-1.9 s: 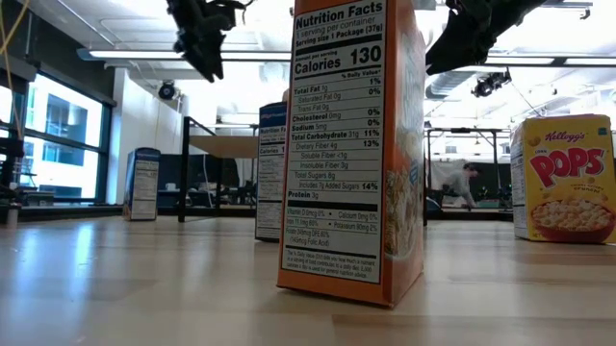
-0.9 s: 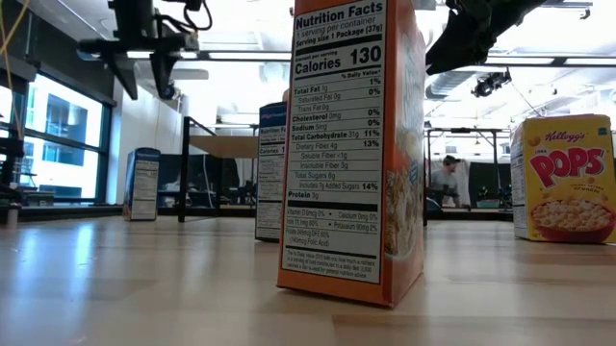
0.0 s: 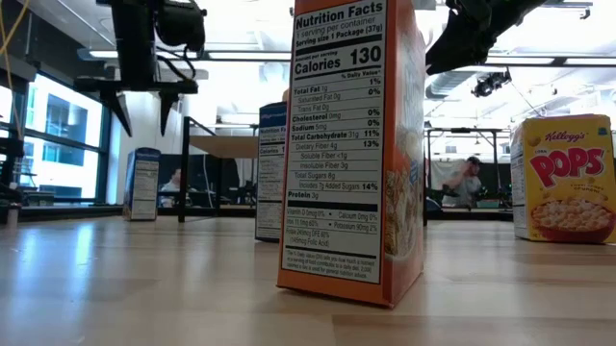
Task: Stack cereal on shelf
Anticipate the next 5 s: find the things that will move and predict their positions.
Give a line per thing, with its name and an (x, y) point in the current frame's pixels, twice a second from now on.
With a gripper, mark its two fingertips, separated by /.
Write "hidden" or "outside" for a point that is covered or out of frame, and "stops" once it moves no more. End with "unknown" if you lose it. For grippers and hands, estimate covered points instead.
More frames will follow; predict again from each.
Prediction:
blue Frosted Flakes cereal box: (141, 184) (141, 184) (141, 184) (141, 184) (141, 184) (141, 184) (137, 182) (134, 179) (136, 167) (136, 148) (137, 129)
robot's left gripper: (135, 138)/(164, 137) (131, 150)/(164, 149) (126, 153)/(164, 152) (129, 158)/(166, 157) (127, 158)/(159, 158) (132, 159)/(155, 159) (132, 156)/(150, 156) (131, 154)/(149, 154) (133, 142)/(150, 140) (132, 121)/(148, 118) (127, 104)/(141, 100)

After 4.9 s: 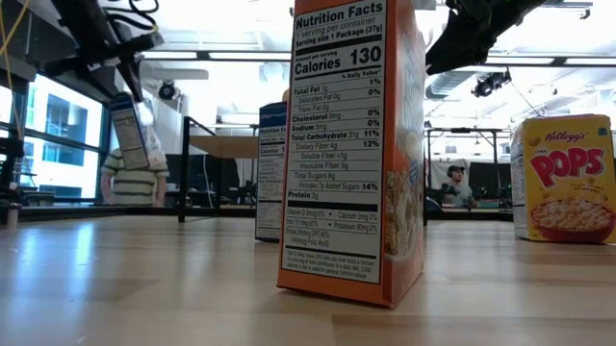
blue Frosted Flakes cereal box: (135, 132) (145, 117) (158, 94) (184, 65) (208, 59) (225, 70) (238, 83) (237, 100) (236, 110) stops
robot's left gripper: (128, 107)/(142, 103) (129, 97)/(141, 93) (148, 73)/(157, 68) (169, 37)/(176, 32) (199, 40)/(205, 38) (223, 46)/(227, 45) (238, 60)/(239, 59) (239, 83)/(238, 82) (239, 91)/(237, 90) (239, 93)/(236, 92) (241, 96)/(238, 94)

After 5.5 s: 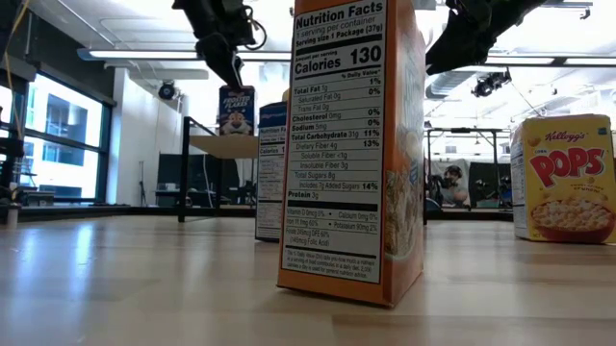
robot's left gripper: (243, 96)/(240, 94) (244, 97)/(240, 94) (243, 90)/(240, 88) (235, 67)/(235, 63) (223, 33)/(224, 21) (219, 34)/(219, 18) (217, 61)/(220, 46) (219, 70)/(225, 54) (217, 52)/(222, 33) (216, 46)/(222, 25) (216, 46)/(222, 25)
robot's right gripper: (422, 64)/(427, 73) (422, 64)/(427, 73) (422, 64)/(427, 73) (422, 64)/(427, 73) (422, 64)/(427, 73) (422, 64)/(427, 73) (423, 66)/(427, 73) (423, 66)/(427, 73) (438, 67)/(442, 87) (442, 62)/(441, 83) (432, 52)/(432, 74)

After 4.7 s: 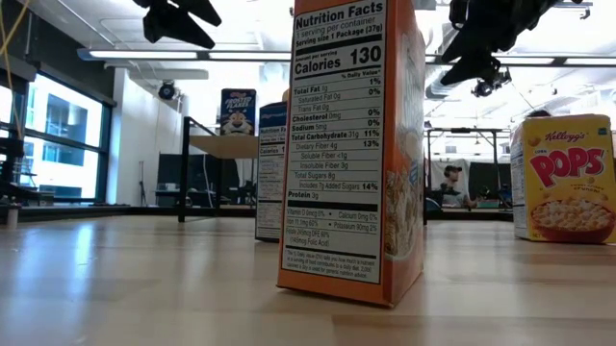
robot's right gripper: (442, 62)/(441, 83) (425, 39)/(424, 63) (419, 10)/(408, 35) outside outside outside outside outside outside outside (396, 25)/(318, 51)

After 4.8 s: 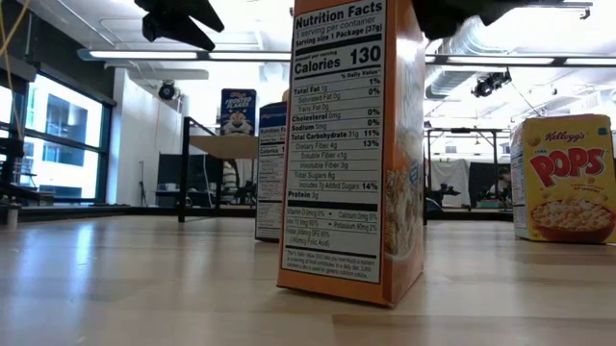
orange Mini-Wheats cereal box: (353, 144) (353, 143) (353, 139) (347, 117) (334, 70) (321, 24) (335, 25) (355, 37) (372, 62) (383, 93) (384, 103)
robot's left gripper: (217, 48)/(224, 31) (217, 48)/(224, 31) (217, 48)/(224, 31) (217, 48)/(224, 31) (217, 48)/(224, 31) (217, 48)/(224, 31) (217, 48)/(224, 31) (216, 49)/(225, 36) (216, 61)/(227, 52) (217, 64)/(229, 57) (225, 57)/(237, 52)
robot's right gripper: outside/(327, 23) (403, 41)/(324, 66) (391, 49)/(336, 66) (367, 27)/(320, 46) outside/(301, 12) outside outside outside/(365, 4) (382, 34)/(381, 41) (388, 74)/(388, 81) (391, 79)/(391, 85)

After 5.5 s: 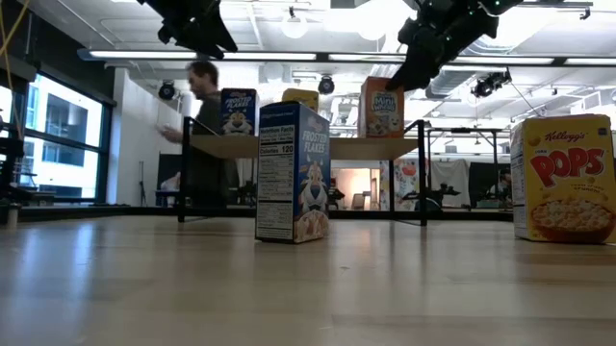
robot's right gripper: (389, 89)/(388, 94) (388, 90)/(389, 95) (388, 91)/(389, 96) (388, 90)/(389, 96) (390, 86)/(392, 93) (406, 69)/(409, 75) (435, 45)/(435, 55) (474, 31)/(469, 53) (519, 32)/(511, 55) (552, 77)/(535, 97) (569, 103)/(550, 120)

